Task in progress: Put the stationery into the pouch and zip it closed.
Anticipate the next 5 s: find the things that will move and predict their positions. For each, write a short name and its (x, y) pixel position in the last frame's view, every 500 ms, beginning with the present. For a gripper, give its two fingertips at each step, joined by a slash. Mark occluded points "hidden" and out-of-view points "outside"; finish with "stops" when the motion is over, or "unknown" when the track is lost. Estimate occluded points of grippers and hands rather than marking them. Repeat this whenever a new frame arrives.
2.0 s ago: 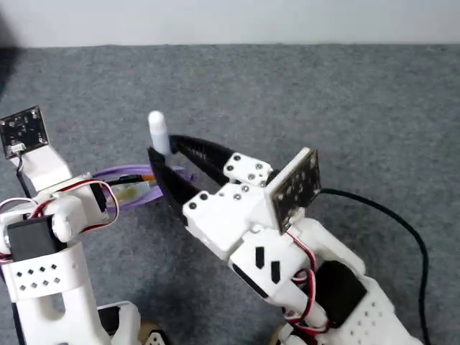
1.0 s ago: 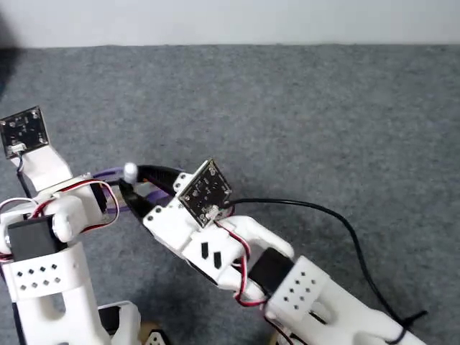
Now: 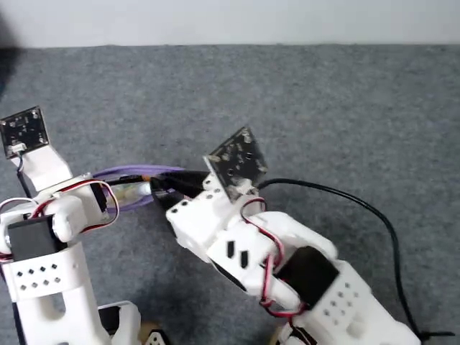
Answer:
right gripper: (151, 179)/(160, 175) (154, 172)/(161, 167) (193, 210)/(205, 204) (199, 197)/(213, 191) (206, 185)/(221, 177) (205, 184)/(220, 176) (198, 189)/(214, 180) (190, 193)/(207, 181) (189, 193)/(205, 180) (193, 193)/(205, 184) (193, 181)/(204, 174)

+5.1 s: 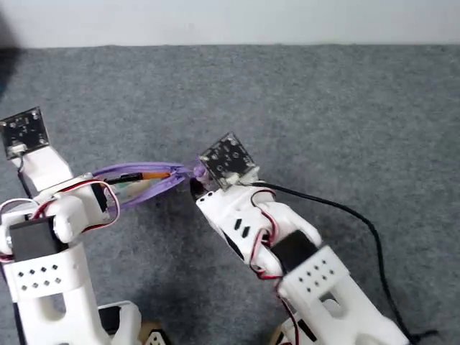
mesh pouch with purple zipper: (135, 188) (147, 176) (158, 173) (164, 175) (169, 179) (185, 184) (230, 168) (249, 172) (268, 176) (274, 174) (276, 171)
white pen with pale blue cap: (132, 190) (144, 183) (158, 189) (165, 193) (168, 193) (178, 181) (220, 163) (240, 169) (259, 174) (265, 174) (267, 171)
orange and black pen: (134, 178) (149, 175) (167, 179) (174, 184) (180, 188) (196, 188) (229, 176) (236, 182) (243, 187) hidden hidden
green and white glue stick: (124, 185) (139, 182) (159, 193) (169, 199) (175, 200) (187, 187) (223, 177) (231, 182) (239, 188) hidden hidden
pale yellow pen: (126, 193) (140, 185) (155, 191) (162, 195) (167, 196) (177, 183) (217, 164) (234, 171) (250, 178) (255, 176) (258, 173)
white eraser with barcode: hidden hidden (190, 189) (195, 195) (199, 202) hidden hidden hidden hidden hidden hidden
left gripper: (93, 188)/(99, 193) (91, 182)/(132, 174) (31, 194)/(82, 168) (45, 200)/(89, 178) (78, 196)/(112, 182) (112, 159)/(136, 155) (178, 137)/(205, 139) (202, 163)/(236, 178) (227, 190)/(266, 218) (240, 189)/(278, 221) (250, 181)/(285, 214)
right gripper: (193, 179)/(203, 172) (194, 163)/(208, 153) (206, 149)/(221, 133) (212, 150)/(226, 130) (217, 164)/(231, 142) (229, 203)/(243, 180) (261, 203)/(276, 185) (275, 206)/(289, 191) (288, 210)/(303, 198) (291, 208)/(307, 195) (290, 204)/(309, 190)

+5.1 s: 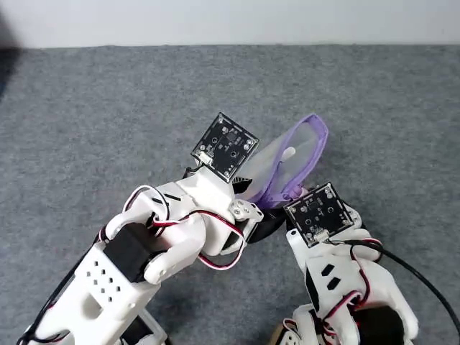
mesh pouch with purple zipper: (277, 170) (277, 169) (277, 168) (277, 167) (276, 166) (275, 165) (272, 168) (269, 170) stops
white pen with pale blue cap: (267, 171) (268, 171) (269, 170) (269, 169) (268, 167) (265, 168) (259, 172) (255, 174) stops
left gripper: (252, 180)/(287, 213) (258, 185)/(286, 215) (261, 189)/(278, 209) (260, 190)/(266, 195) (259, 189)/(265, 194) (257, 191)/(263, 196) (249, 197)/(255, 202) (243, 202)/(249, 207) stops
right gripper: (290, 203)/(309, 189) (292, 198)/(311, 185) (292, 193)/(311, 179) (299, 176)/(320, 159) (321, 143)/(343, 126) (341, 121)/(361, 105) (354, 111)/(369, 99) (359, 126)/(372, 120) (351, 151)/(368, 145) (319, 153)/(342, 144) (324, 163)/(344, 156)

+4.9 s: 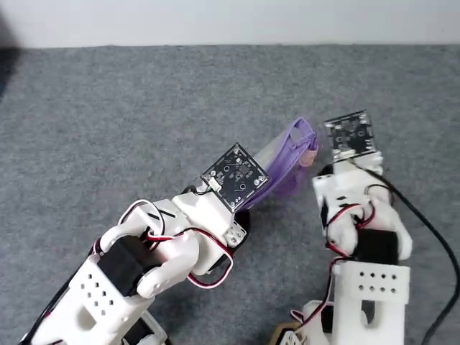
mesh pouch with purple zipper: (267, 170) (266, 169) (266, 168) (273, 171) (287, 178) (288, 188) (258, 207) (236, 212) (231, 213) stops
white pen with pale blue cap: (254, 173) (253, 173) (254, 172) (258, 172) (265, 172) (263, 183) (242, 194) (223, 195) (219, 196) stops
orange and black pen: hidden hidden hidden hidden (267, 186) (262, 194) (239, 200) (221, 200) (217, 200) stops
green and white glue stick: hidden hidden hidden hidden (257, 171) (253, 178) (229, 172) (215, 174) stops
pale yellow pen: (250, 171) (250, 171) (251, 171) (255, 171) (263, 172) (261, 183) (241, 183) (226, 186) stops
white eraser with barcode: hidden hidden hidden hidden hidden (234, 207) (208, 201) (189, 197) (185, 196) stops
left gripper: (242, 203)/(248, 208) (242, 202)/(248, 207) (243, 201)/(249, 206) (242, 201)/(248, 206) (239, 203)/(245, 208) (217, 188)/(246, 206) (176, 172)/(212, 186) (149, 183)/(187, 194) (145, 191)/(182, 197) (142, 197)/(168, 199) (138, 203)/(151, 202)
right gripper: (328, 165)/(348, 159) (310, 151)/(328, 144) (309, 140)/(325, 133) (331, 130)/(343, 126) (361, 127)/(372, 124) (356, 151)/(369, 147) (331, 202)/(344, 198) (318, 213)/(332, 209) (318, 226)/(339, 219) (320, 226)/(343, 220) (323, 222)/(344, 218)

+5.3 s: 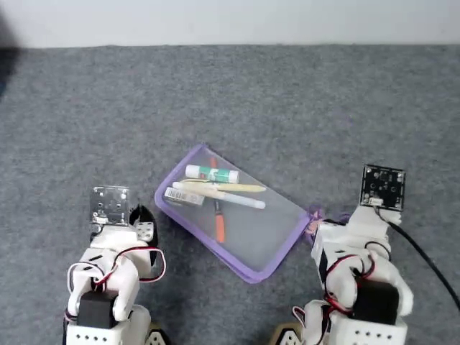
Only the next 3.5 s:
left gripper: (135, 207)/(141, 204) (144, 222)/(150, 221) (139, 227)/(145, 225) (139, 234)/(145, 231) (138, 238)/(144, 235) stops
right gripper: (324, 220)/(345, 216) (321, 231)/(344, 223) (327, 246)/(337, 242) (327, 248)/(335, 245) stops

